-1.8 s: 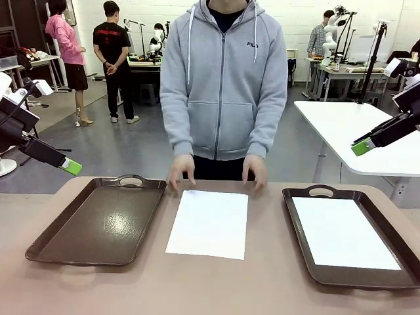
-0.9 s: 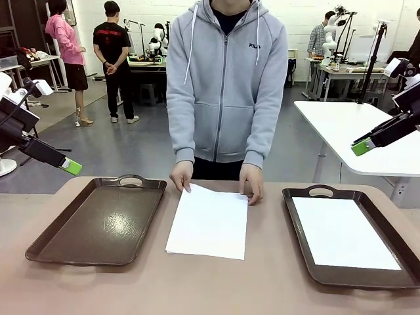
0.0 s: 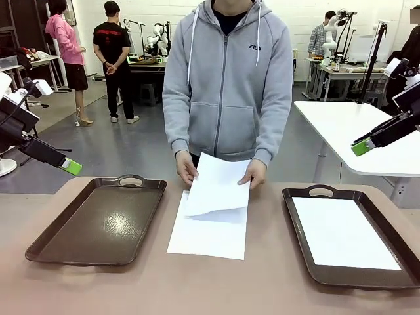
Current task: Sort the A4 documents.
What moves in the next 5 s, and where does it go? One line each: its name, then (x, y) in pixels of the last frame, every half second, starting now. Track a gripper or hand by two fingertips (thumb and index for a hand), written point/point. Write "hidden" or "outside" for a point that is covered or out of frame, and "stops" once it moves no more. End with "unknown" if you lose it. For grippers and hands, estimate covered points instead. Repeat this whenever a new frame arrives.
white A4 sheet: (220, 184) (226, 151) (228, 146) (226, 144) (216, 139) (213, 141) (213, 141) (210, 140) (205, 144) (209, 142) (210, 141)
hand on the left: (198, 175)/(193, 182) (196, 148)/(190, 151) (197, 141)/(191, 145) (194, 140)/(187, 143) (185, 142)/(178, 145) (183, 145)/(175, 148) (183, 144)/(176, 146) (181, 144)/(173, 146) (176, 147)/(168, 149) stops
hand on the right: (239, 183)/(248, 188) (254, 148)/(261, 152) (256, 144)/(263, 147) (263, 143)/(272, 147) (308, 155)/(320, 166) (329, 168)/(345, 185) (331, 172)/(347, 191) (331, 173)/(346, 191) (327, 171)/(342, 188) stops
robot's right gripper: (357, 146)/(354, 151) (357, 146)/(354, 151) (357, 146)/(354, 151) (357, 146)/(354, 151) (357, 146)/(354, 151) (357, 146)/(354, 151) (357, 146)/(354, 151) (357, 146)/(354, 151) (357, 146)/(354, 151) (346, 152)/(343, 155) (297, 146)/(292, 136)

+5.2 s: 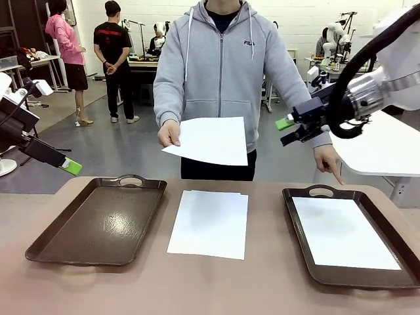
white A4 sheet: (210, 141) (210, 142) (210, 143) (209, 143) (209, 143) (209, 143) (209, 142) (215, 146) (219, 149) (219, 147) (242, 144)
hand on the left: (178, 145)/(171, 148) (179, 146)/(171, 149) (179, 147)/(170, 150) (178, 147)/(169, 150) (177, 147)/(169, 150) (177, 148)/(169, 150) (178, 147)/(170, 150) (186, 160)/(180, 163) (189, 171)/(184, 174) (179, 176)/(175, 178) (180, 177)/(175, 178)
robot's right gripper: (282, 142)/(277, 127) (262, 148)/(255, 128) (243, 153)/(238, 131) (234, 153)/(230, 132) (227, 145)/(225, 134) (225, 140)/(225, 139) (226, 139)/(226, 139) (226, 139)/(226, 138) (226, 139)/(226, 138) (226, 138)/(226, 138) (259, 125)/(259, 125)

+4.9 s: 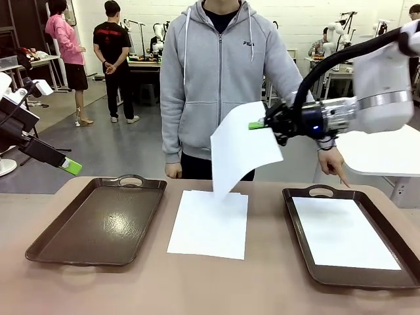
white A4 sheet: (237, 141) (261, 155) (284, 169) (307, 184) (328, 203) (347, 225) (348, 226) (340, 226) (341, 227) stops
robot's right gripper: (250, 127)/(250, 127) (287, 135)/(287, 135) (311, 148)/(311, 148) (311, 166)/(311, 165) (338, 184)/(338, 184) (354, 207)/(353, 206) (355, 204)/(355, 204) (348, 212)/(348, 212) (355, 215)/(355, 215) (353, 216)/(353, 216) (357, 217)/(352, 213)

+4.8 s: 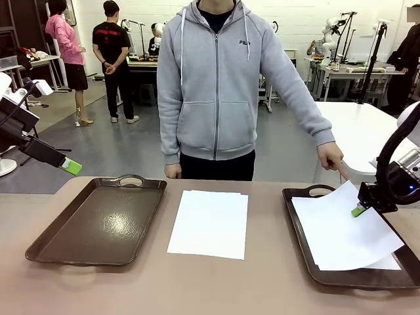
hand on the right: (332, 165)/(348, 181) (332, 165)/(349, 181) (333, 165)/(350, 181) (334, 165)/(353, 182) (282, 161)/(288, 168) (258, 170)/(261, 174) (254, 174)/(258, 178) stops
robot's right gripper: (355, 217)/(352, 215) (361, 219)/(351, 211) (376, 217)/(356, 204) (387, 214)/(363, 200) (387, 214)/(363, 200) (387, 214)/(363, 200) (387, 214)/(363, 200) (387, 184)/(365, 178) (355, 160)/(346, 163) (351, 152)/(352, 159) (353, 160)/(359, 163)

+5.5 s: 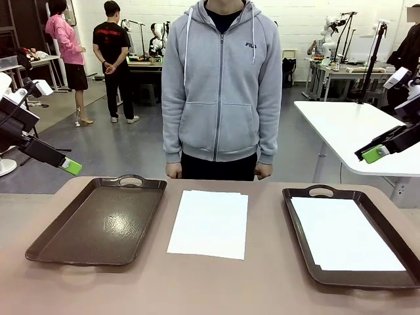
white A4 sheet: (208, 222) (208, 222) (208, 222) (208, 222) (203, 220) (211, 186) (219, 160) (222, 146) (218, 141) (213, 139) (215, 141)
hand on the left: (180, 177)/(175, 178) (184, 174)/(179, 177) (199, 162)/(194, 166) (198, 198)/(173, 202) (191, 195)/(178, 195) (196, 162)/(185, 167) (197, 144)/(187, 149) (194, 140)/(186, 143) (189, 140)/(181, 143) (184, 141)/(176, 143) (187, 142)/(178, 144)
hand on the right: (255, 174)/(259, 179) (250, 171)/(254, 177) (237, 163)/(238, 171) (241, 184)/(251, 200) (240, 190)/(249, 203) (239, 178)/(248, 185) (243, 159)/(251, 164) (250, 142)/(256, 147) (258, 133)/(261, 137) (291, 133)/(302, 141) (338, 163)/(356, 179)

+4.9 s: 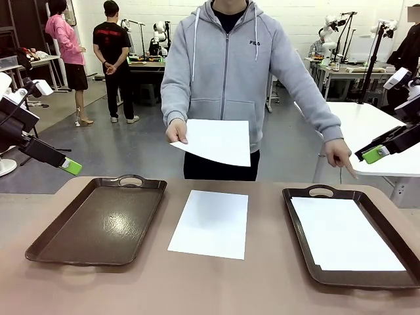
white A4 sheet: (215, 141) (216, 143) (213, 144) (211, 146) (211, 148) (212, 148) (212, 148) stops
hand on the left: (186, 142)/(178, 144) (187, 142)/(179, 144) (185, 143)/(176, 144) (182, 146)/(173, 148) (182, 148)/(173, 150) (182, 148)/(173, 150) (181, 148)/(172, 150) stops
hand on the right: (338, 162)/(356, 178) (336, 168)/(354, 185) (334, 171)/(351, 189) (331, 170)/(348, 187) stops
robot's right gripper: (358, 158)/(365, 159) (358, 158)/(365, 159) (358, 158)/(365, 159) (358, 158)/(365, 159) (358, 158)/(365, 159) (339, 151)/(343, 148) (291, 155)/(285, 139) (270, 154)/(264, 132) (251, 155)/(247, 132) (241, 160)/(238, 137) (232, 161)/(229, 138)

